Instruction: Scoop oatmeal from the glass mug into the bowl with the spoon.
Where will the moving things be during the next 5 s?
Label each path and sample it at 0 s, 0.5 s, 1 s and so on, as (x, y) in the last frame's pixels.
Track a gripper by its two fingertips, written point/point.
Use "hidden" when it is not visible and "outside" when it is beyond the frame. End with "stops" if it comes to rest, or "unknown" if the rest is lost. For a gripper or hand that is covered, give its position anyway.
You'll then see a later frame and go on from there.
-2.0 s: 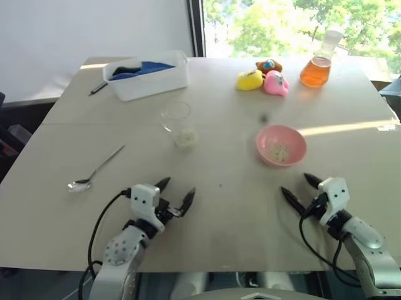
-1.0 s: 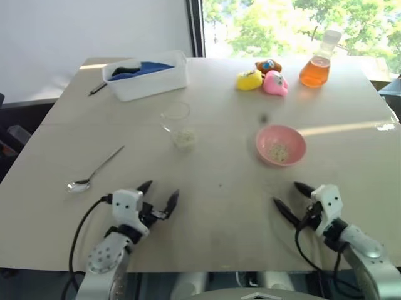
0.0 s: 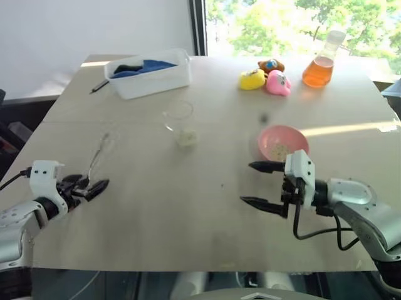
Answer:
metal spoon: (93, 165) (94, 167) (115, 183) (150, 184) (180, 187) (204, 190) (202, 190) (206, 192) (211, 178) (215, 155) (220, 131)
glass mug: (180, 126) (180, 126) (180, 126) (179, 126) (177, 126) (175, 126) (175, 126) (175, 126) (175, 126) (173, 126) (170, 126)
left gripper: (83, 176)/(109, 179) (90, 163)/(109, 169) (112, 182)/(122, 186) (149, 186)/(152, 188) (179, 189)/(182, 191) (202, 193)/(205, 195) (200, 192)/(203, 194) (193, 183)/(200, 190) (130, 141)/(148, 146) (118, 125)/(137, 130) (137, 117)/(152, 123)
right gripper: (239, 197)/(248, 164) (236, 197)/(246, 164) (233, 191)/(244, 160) (222, 184)/(235, 160) (212, 171)/(223, 158) (206, 160)/(209, 158) (208, 160)/(210, 158) (212, 162)/(213, 160) (220, 149)/(222, 147) (231, 125)/(231, 122) (242, 100)/(242, 97)

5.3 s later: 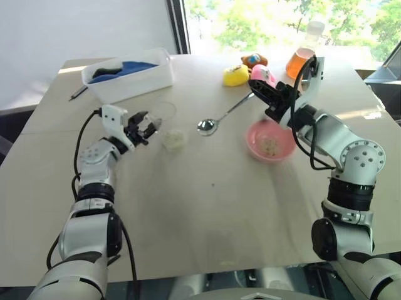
metal spoon: (223, 116) (218, 101) (211, 98) (202, 129) (202, 135) (211, 125) (225, 115) (240, 109) (250, 106) (255, 103) (276, 102)
glass mug: (168, 126) (178, 130) (189, 135) (194, 138) (195, 140) (197, 139) (207, 137) (219, 134) (224, 131) (225, 130) (213, 127)
left gripper: (148, 112)/(161, 119) (165, 113)/(170, 117) (179, 113)/(182, 117) (185, 116)/(188, 119) (186, 117)/(189, 120) (188, 117)/(190, 120) (197, 116)/(199, 119) (206, 114)/(209, 117) (210, 113)/(213, 116) (211, 111)/(213, 114) (200, 109)/(202, 112)
right gripper: (249, 85)/(248, 81) (243, 66)/(241, 61) (226, 60)/(226, 56) (199, 103)/(202, 98) (205, 107)/(206, 104) (220, 93)/(220, 90) (242, 82)/(241, 79) (264, 77)/(263, 73) (279, 76)/(278, 72) (286, 77)/(285, 74) (309, 79)/(309, 75)

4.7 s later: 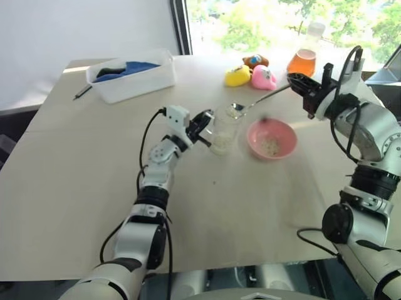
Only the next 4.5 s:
metal spoon: (257, 103) (289, 101) (288, 119) (274, 112) (225, 89) (213, 125) (209, 128) (214, 133) (216, 132) (218, 132)
glass mug: (224, 129) (206, 126) (206, 126) (207, 127) (209, 130) (206, 131) (204, 132) (207, 136) (209, 135) (211, 134)
left gripper: (211, 110)/(213, 113) (192, 108)/(195, 111) (192, 109)/(195, 112) (192, 109)/(195, 112) (193, 114)/(196, 117) (190, 116)/(193, 119) (188, 116)/(195, 122) (179, 117)/(195, 129) (165, 147)/(185, 158) (149, 183)/(173, 195)
right gripper: (288, 78)/(288, 74) (324, 80)/(324, 76) (306, 88)/(306, 84) (271, 84)/(274, 80) (244, 44)/(244, 40) (221, 61)/(227, 58) (225, 37)/(231, 33) (227, 34)/(233, 30) (252, 98)/(264, 89) (282, 175)/(299, 160)

